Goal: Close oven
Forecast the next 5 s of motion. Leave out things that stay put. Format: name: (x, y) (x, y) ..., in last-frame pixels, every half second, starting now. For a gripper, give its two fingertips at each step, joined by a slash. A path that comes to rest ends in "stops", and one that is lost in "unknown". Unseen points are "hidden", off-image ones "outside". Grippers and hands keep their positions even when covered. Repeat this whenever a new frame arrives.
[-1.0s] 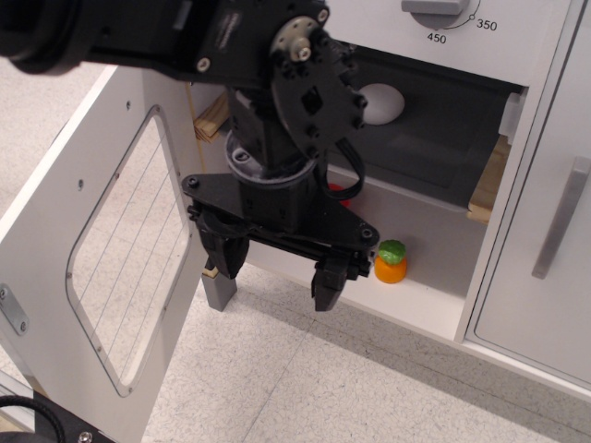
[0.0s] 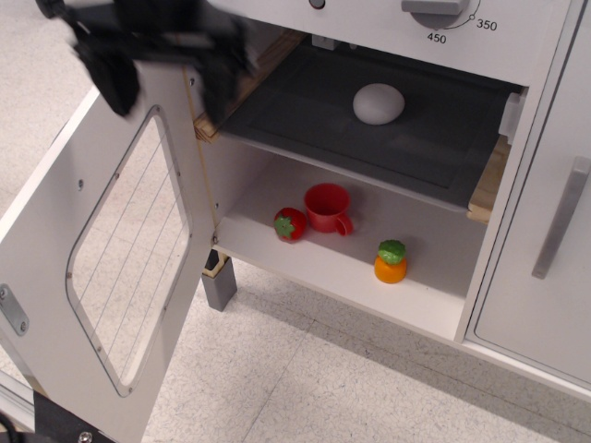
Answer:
white oven door with window: (113, 245) (113, 245) (113, 245) (143, 247) (216, 235) (275, 219) (305, 205) (309, 202) (309, 202) (317, 195) (329, 182)
black robot gripper: (123, 114)/(216, 122) (51, 93)/(134, 103) (51, 126)/(128, 137) (93, 157)/(183, 162) (189, 167)/(275, 154) (274, 159)/(351, 135) (312, 147)/(393, 126) (293, 170)/(386, 164) (272, 246)/(356, 261) (323, 238)/(401, 248) (358, 219)/(433, 224)

